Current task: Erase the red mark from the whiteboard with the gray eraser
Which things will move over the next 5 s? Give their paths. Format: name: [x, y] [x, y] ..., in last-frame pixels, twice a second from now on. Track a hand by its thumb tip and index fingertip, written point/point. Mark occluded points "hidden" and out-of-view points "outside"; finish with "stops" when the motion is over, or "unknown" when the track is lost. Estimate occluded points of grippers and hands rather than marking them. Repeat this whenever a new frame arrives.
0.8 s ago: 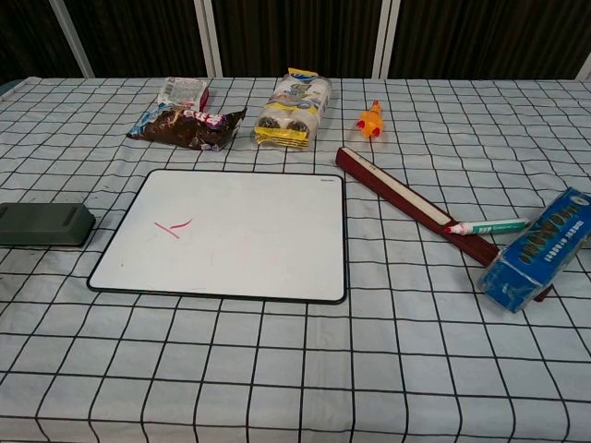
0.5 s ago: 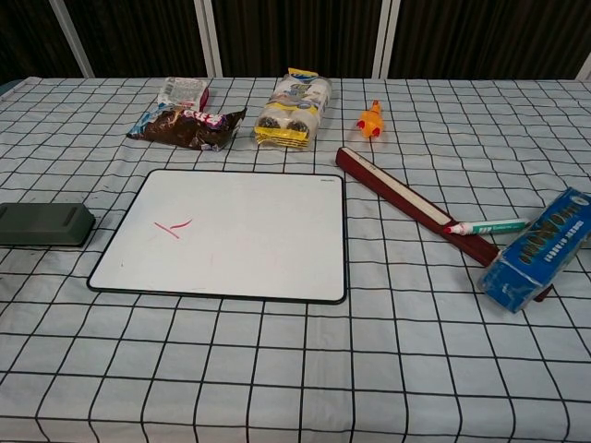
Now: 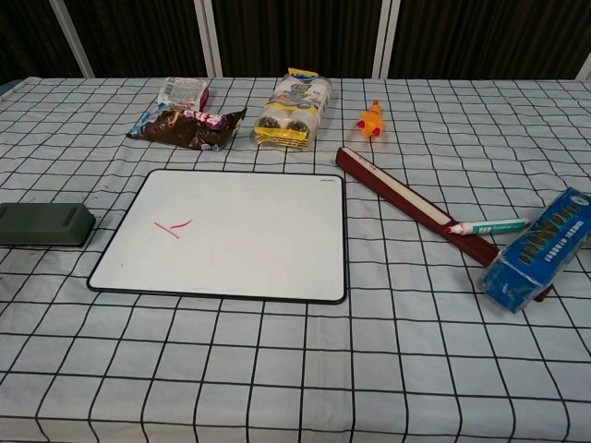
gray eraser: [41, 224] [41, 224] [41, 224] [41, 224] [41, 224] [41, 224] [38, 226] [35, 197] [106, 163] [155, 166] [170, 190]
left robot hand: outside outside outside [0, 196]/[8, 149] [6, 235]/[35, 188] [18, 244]/[43, 204] [21, 244]/[41, 210] [18, 216]/[36, 181] [80, 178]/[107, 146] [128, 179]/[155, 150] [145, 202]/[171, 173]

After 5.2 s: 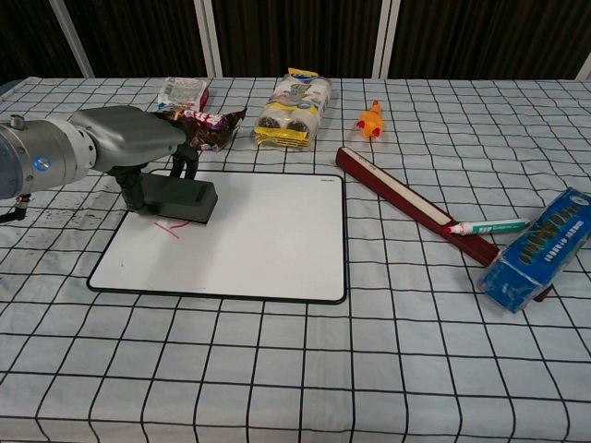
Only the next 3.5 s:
gray eraser: [173, 197] [162, 220] [157, 227] [172, 205] [135, 175] [34, 182] [26, 203] [23, 211]
left robot hand: [148, 210]/[174, 181] [140, 234]/[166, 202] [134, 240]/[162, 208] [151, 219]/[174, 188] [113, 190]/[137, 160] [11, 196]/[33, 166] [3, 217]/[39, 178] [0, 185]/[17, 141]

